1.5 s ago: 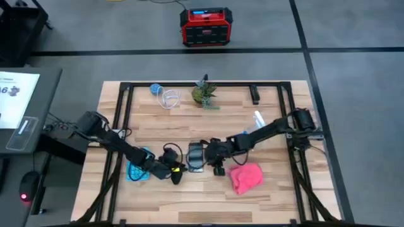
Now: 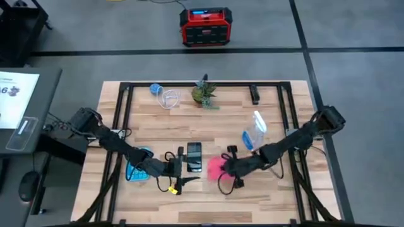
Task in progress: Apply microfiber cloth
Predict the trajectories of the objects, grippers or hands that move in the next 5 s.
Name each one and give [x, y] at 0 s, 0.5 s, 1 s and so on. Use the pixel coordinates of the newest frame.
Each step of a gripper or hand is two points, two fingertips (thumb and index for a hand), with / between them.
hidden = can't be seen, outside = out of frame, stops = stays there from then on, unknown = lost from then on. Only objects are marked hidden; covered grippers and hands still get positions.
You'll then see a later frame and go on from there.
pink microfiber cloth: [222, 168] [218, 169] [214, 169] [213, 169] [196, 162] [190, 156] [190, 153] [193, 156] [193, 154] [193, 153] [197, 147]
left gripper: [201, 178]/[199, 161] [200, 176]/[199, 163] [200, 173]/[199, 165] [199, 172]/[198, 166] [178, 166]/[176, 158] stops
right gripper: [220, 168]/[220, 166] [216, 171]/[217, 168] [212, 173]/[213, 170] [211, 172]/[211, 170] [195, 161]/[196, 159] [189, 156]/[189, 154] [191, 151]/[192, 149] [192, 157]/[193, 155] [192, 155]/[193, 152] [193, 153]/[193, 150] [195, 148]/[196, 145]

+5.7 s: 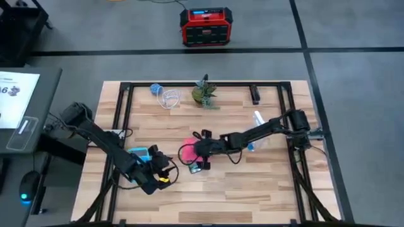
pink microfiber cloth: [194, 150] [192, 154] [191, 154] [193, 156] [210, 161] [227, 166] [245, 171] stops
clear spray bottle: [254, 132] [254, 132] [254, 132] [254, 132] [254, 131] [254, 131] [254, 131] [254, 130] [254, 130] [252, 126] [251, 123]
left gripper: [176, 166]/[173, 158] [186, 166]/[181, 158] [185, 165]/[181, 156] [185, 164]/[182, 155] [184, 161]/[181, 152] [182, 157]/[179, 149] [181, 154]/[178, 146] [167, 135]/[163, 128] [158, 125]/[156, 120] [158, 122]/[157, 117] [159, 123]/[158, 117]
right gripper: [193, 149]/[194, 147] [191, 153]/[192, 151] [191, 153]/[192, 151] [192, 156]/[193, 154] [210, 161]/[211, 158] [229, 165]/[229, 162] [247, 170]/[247, 166] [256, 157]/[254, 151] [259, 145]/[256, 139] [255, 138]/[254, 133] [253, 135]/[252, 130]

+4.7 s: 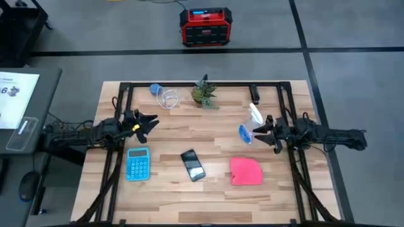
left gripper: [159, 121]/[158, 115] [160, 124]/[158, 117] [161, 129]/[160, 122] stops
human hand: outside outside outside outside outside [35, 202]/[25, 194] [36, 189]/[17, 180] [37, 180]/[17, 172] [38, 181]/[22, 174] stops

